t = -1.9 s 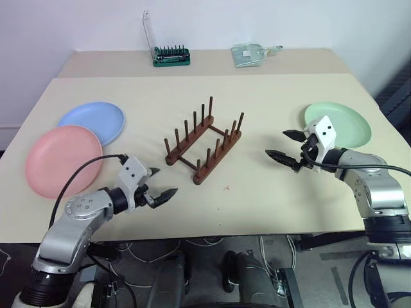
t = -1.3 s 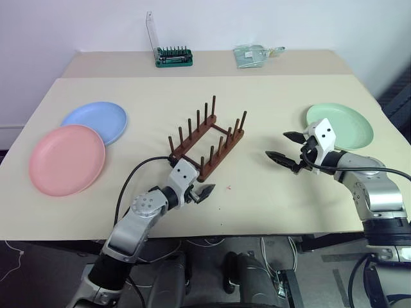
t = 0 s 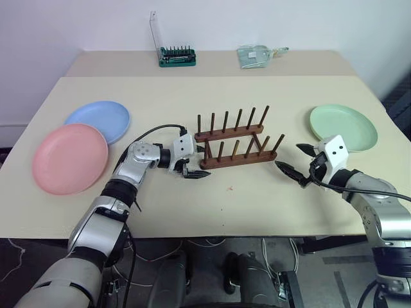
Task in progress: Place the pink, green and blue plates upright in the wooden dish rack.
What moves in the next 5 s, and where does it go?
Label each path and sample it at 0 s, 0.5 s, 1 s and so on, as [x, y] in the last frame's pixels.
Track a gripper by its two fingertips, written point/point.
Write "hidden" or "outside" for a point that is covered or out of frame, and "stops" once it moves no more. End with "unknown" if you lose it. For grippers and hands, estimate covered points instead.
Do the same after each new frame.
wooden dish rack: [236, 141] [236, 141] [234, 136] [230, 124] stops
pink plate: [64, 162] [64, 162] [64, 162] [64, 162] [64, 162] [64, 162] [64, 162] [64, 162] [66, 162] [87, 146] [148, 72]
left gripper: [207, 150]/[211, 173] [197, 169]/[200, 179] [198, 167]/[200, 170] [195, 146]/[197, 148] [194, 146]/[196, 148] [187, 162]/[192, 166] [136, 156]/[147, 166] [76, 178]/[82, 186] [45, 183]/[47, 192] [54, 160]/[56, 166] [105, 71]/[107, 77]
right gripper: [295, 145]/[274, 161] [276, 158]/[268, 165] [261, 158]/[260, 160] [263, 141]/[261, 143] [269, 140]/[264, 145] [285, 138]/[273, 154] [259, 140]/[249, 168] [235, 145]/[228, 174] [221, 149]/[216, 179] [219, 142]/[213, 173] [200, 99]/[195, 135]

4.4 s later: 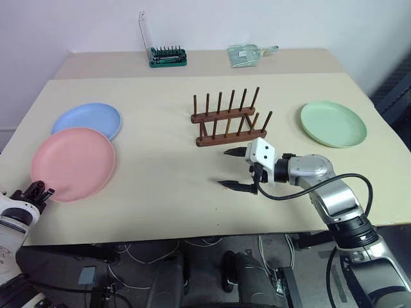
pink plate: [73, 164] [143, 73] [170, 70] [206, 58] [244, 47] [260, 60] [261, 76] [263, 92] stops
green plate: [335, 124] [335, 124] [335, 124] [335, 124] [335, 124] [335, 124] [335, 124] [335, 124] [331, 121] [327, 74] [324, 17]
left gripper: [42, 182]/[45, 187] [100, 73]/[101, 78] [128, 66]/[130, 71] [120, 50]/[134, 50] [114, 76]/[141, 80] [173, 154]/[188, 175] [174, 154]/[190, 174] [175, 153]/[191, 173] [191, 159]/[205, 180] [196, 161]/[210, 183] [197, 162]/[211, 184]
right gripper: [223, 153]/[217, 182] [202, 97]/[195, 138] [193, 105]/[192, 126] [203, 100]/[203, 106] [239, 72]/[236, 75] [266, 52]/[261, 54] [285, 43]/[274, 44] [304, 34]/[287, 33] [314, 105]/[299, 114] [315, 75]/[304, 82] [317, 13]/[310, 14]

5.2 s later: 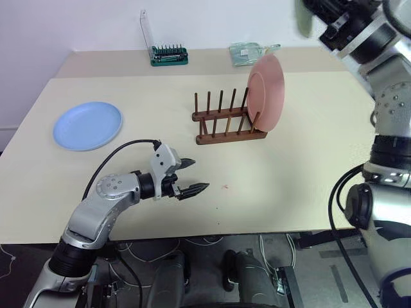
green plate: [304, 4] [229, 57] [233, 87] [234, 95] stops
blue plate: [85, 127] [85, 127] [85, 127] [85, 127] [85, 127] [85, 127] [101, 114] [160, 67] [169, 70] [166, 45] [190, 60]
left gripper: [196, 162]/[210, 184] [195, 160]/[209, 183] [193, 160]/[207, 182] [189, 155]/[205, 177] [93, 125]/[120, 118] [76, 139]/[80, 145] [76, 132]/[79, 135] [125, 81]/[127, 85] [136, 72]/[139, 77] [63, 59]/[70, 63] [126, 124]/[147, 136]
right gripper: [304, 0]/[299, 0] [232, 46]/[228, 48] [232, 60]/[227, 62] [253, 44]/[231, 56] [193, 66]/[185, 116] [186, 114]/[179, 149] [191, 116]/[185, 149] [180, 89]/[178, 125] [179, 98]/[182, 110] [179, 79]/[172, 86] [191, 67]/[185, 70]

